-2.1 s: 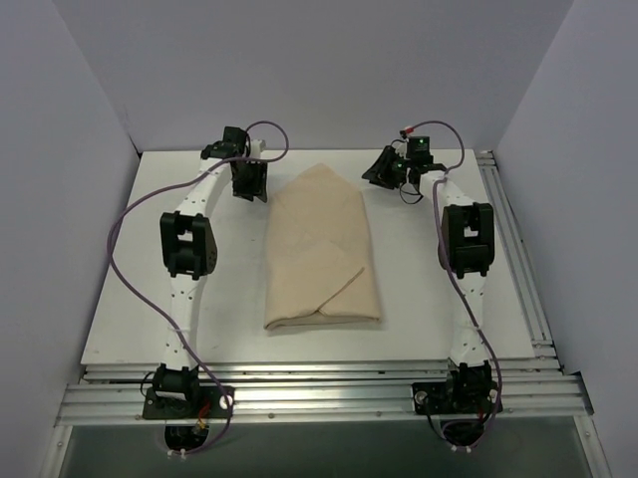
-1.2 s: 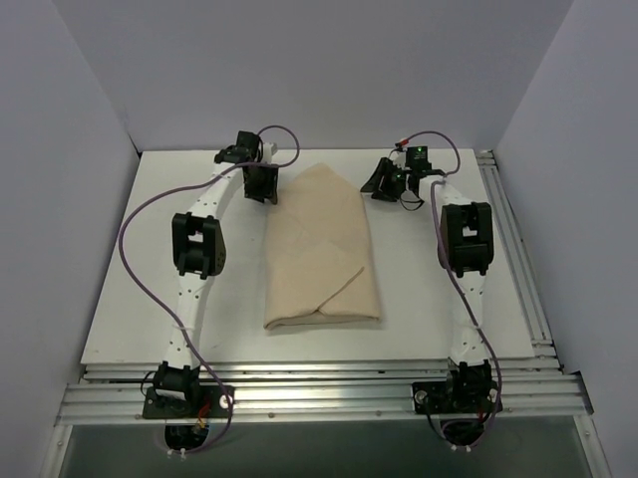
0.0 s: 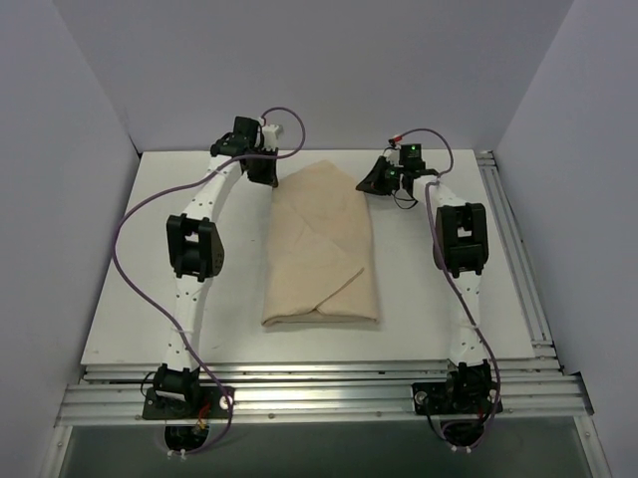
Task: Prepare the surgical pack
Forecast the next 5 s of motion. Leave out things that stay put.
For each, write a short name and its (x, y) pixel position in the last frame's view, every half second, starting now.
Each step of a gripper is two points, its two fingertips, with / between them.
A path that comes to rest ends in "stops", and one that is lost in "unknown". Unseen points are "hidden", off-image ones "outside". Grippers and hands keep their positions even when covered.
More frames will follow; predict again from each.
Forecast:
beige cloth-wrapped pack: (321, 248) (320, 250) (319, 257) (318, 274) (319, 285) (318, 285) (318, 284) (317, 284) (316, 286) (318, 280) (320, 248)
robot's left gripper: (277, 183)/(277, 183) (272, 183)/(272, 183) (271, 211)/(271, 211) (267, 255)/(267, 255) (269, 283)/(269, 283) (270, 281)/(270, 281) (269, 281)/(269, 281) (266, 242)/(275, 256) (246, 255)/(263, 261) (265, 274)/(265, 274) (271, 225)/(272, 226)
robot's right gripper: (356, 187)/(356, 187) (361, 183)/(361, 183) (362, 214)/(362, 214) (363, 255)/(363, 255) (363, 281)/(368, 282) (374, 247)/(390, 253) (359, 263)/(363, 265) (359, 263)/(360, 263) (357, 261)/(358, 262) (356, 256)/(357, 256) (357, 211)/(358, 211)

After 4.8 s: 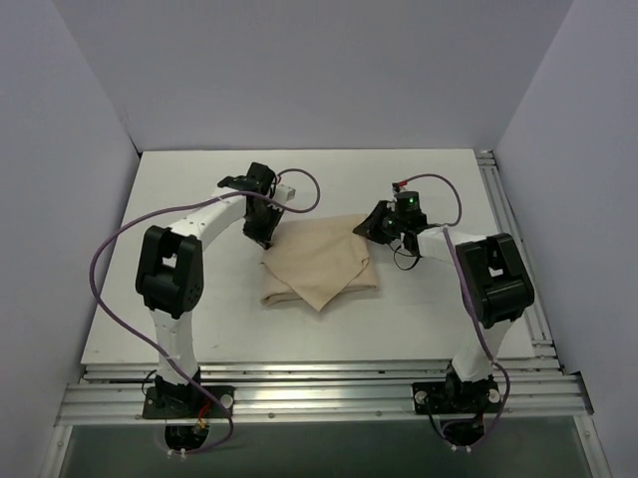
beige cloth-wrapped pack: (319, 259) (321, 225) stops
robot's left gripper: (268, 248)/(268, 248) (258, 202)/(269, 208) (240, 185)/(256, 197) (267, 217)/(281, 228) (274, 221)/(288, 233) (274, 224)/(288, 235) (274, 222)/(288, 234) (284, 222)/(294, 237) (294, 234)/(295, 255) (297, 242)/(295, 262) (295, 245)/(294, 255)
robot's right gripper: (357, 231)/(357, 232) (361, 195)/(370, 201) (368, 202)/(388, 211) (335, 257)/(342, 260) (319, 263)/(330, 267) (320, 263)/(320, 263) (325, 267)/(325, 267) (337, 269)/(337, 269) (341, 274)/(341, 274) (333, 276)/(333, 276) (330, 276)/(330, 276)

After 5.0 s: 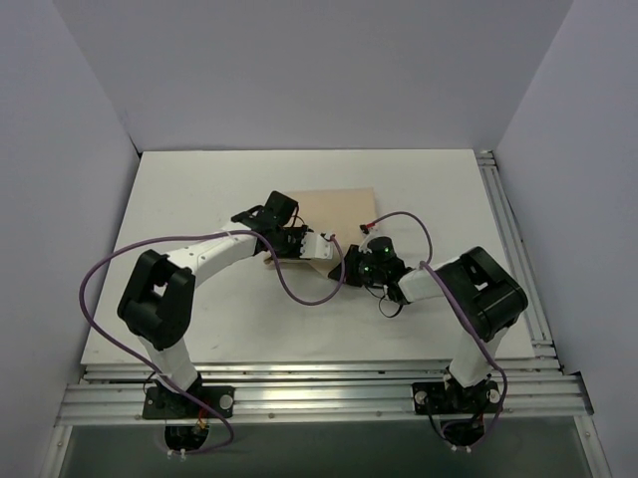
robot's left gripper: (295, 245)/(294, 255) (295, 245)/(291, 262) (294, 248)/(291, 260) (294, 250)/(294, 250) (295, 245)/(295, 245) (295, 243)/(295, 243) (297, 239)/(297, 239) (297, 236)/(297, 236) (298, 234)/(298, 234) (297, 236)/(296, 252) (314, 225)/(316, 250)
robot's right gripper: (329, 276)/(329, 276) (328, 276)/(328, 276) (327, 275)/(327, 275) (326, 274)/(326, 274) (328, 268)/(336, 271) (331, 262)/(331, 262) (317, 250)/(317, 250) (315, 235)/(315, 235) (315, 232)/(315, 232) (322, 240)/(322, 240) (324, 242)/(324, 242)

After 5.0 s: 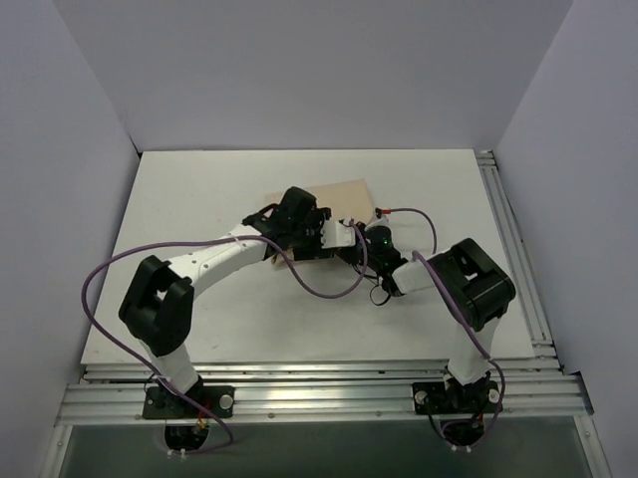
beige cloth-wrapped pack: (321, 222) (321, 222) (321, 221) (318, 219) (317, 220) (315, 222) (313, 224) (312, 228) (315, 233) (318, 238) (316, 240)
robot's left gripper: (314, 225)/(316, 250) (312, 221)/(316, 238) (315, 226)/(315, 227) (312, 224)/(313, 225) (312, 227)/(313, 227) (311, 233)/(312, 236) (309, 238)/(310, 245) (307, 238)/(308, 249) (302, 211)/(314, 229) (265, 220)/(283, 229) (260, 234)/(276, 242)
robot's right gripper: (324, 242)/(324, 242) (325, 243)/(325, 243) (320, 237)/(320, 237) (319, 223)/(319, 223) (323, 226)/(323, 226) (353, 232)/(353, 232) (364, 217)/(371, 225) (360, 226)/(360, 226) (360, 242)/(361, 242) (360, 252)/(364, 254) (362, 221)/(368, 222)

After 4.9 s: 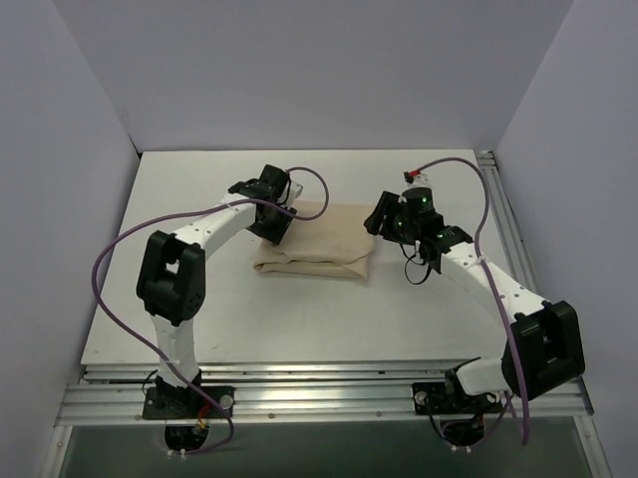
beige cloth-wrapped pack: (316, 240) (316, 240) (316, 239) (314, 240) (314, 240) (313, 239) (370, 227) (469, 238) (486, 242) stops
robot's left gripper: (260, 235)/(276, 243) (247, 223)/(265, 232) (240, 218)/(258, 226) (245, 210)/(266, 218) (249, 211)/(268, 219) (244, 210)/(263, 219) (242, 208)/(261, 217) (241, 208)/(261, 217) (241, 207)/(260, 215) (243, 204)/(262, 212) (234, 211)/(254, 220)
robot's right gripper: (366, 225)/(379, 229) (304, 245)/(304, 245) (296, 266)/(296, 266) (322, 228)/(328, 229) (359, 233)/(373, 240) (356, 238)/(356, 238) (401, 239)/(401, 240) (494, 270)/(494, 271) (504, 276)/(505, 284) (510, 239)/(522, 272) (512, 245)/(535, 274)

